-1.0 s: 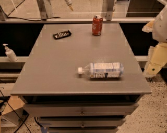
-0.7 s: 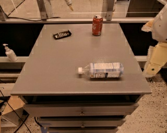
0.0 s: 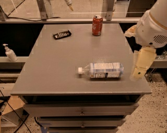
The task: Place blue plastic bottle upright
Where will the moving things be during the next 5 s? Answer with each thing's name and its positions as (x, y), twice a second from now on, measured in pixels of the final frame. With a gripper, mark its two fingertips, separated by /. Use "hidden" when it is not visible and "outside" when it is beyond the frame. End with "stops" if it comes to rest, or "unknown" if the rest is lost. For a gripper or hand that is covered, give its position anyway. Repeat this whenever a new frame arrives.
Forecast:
clear plastic bottle with blue label: (103, 70) (103, 70) (103, 70) (103, 70) (103, 70) (103, 70) (103, 70) (102, 71) (101, 72) (103, 66) (108, 56)
robot gripper: (134, 79)/(125, 35) (124, 82)/(114, 39) (123, 81)/(113, 38) (114, 82)/(107, 39) (105, 82)/(100, 41) (105, 86)/(102, 48) (105, 89)/(103, 52) (103, 87)/(102, 58) (99, 81)/(100, 65) (100, 75)/(99, 59) (104, 65)/(103, 49)

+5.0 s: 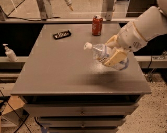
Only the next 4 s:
clear plastic bottle with blue label: (108, 56) (109, 48) (111, 43) (112, 44) (113, 46) (112, 49) (112, 51) (112, 52) (113, 51)
robot gripper: (104, 65)/(103, 49) (106, 57)/(105, 41) (108, 52)/(106, 37) (107, 52)/(108, 37) (108, 54)/(109, 40) (107, 56)/(108, 43) (107, 58)/(108, 45) (107, 59)/(108, 46) (106, 59)/(109, 46)

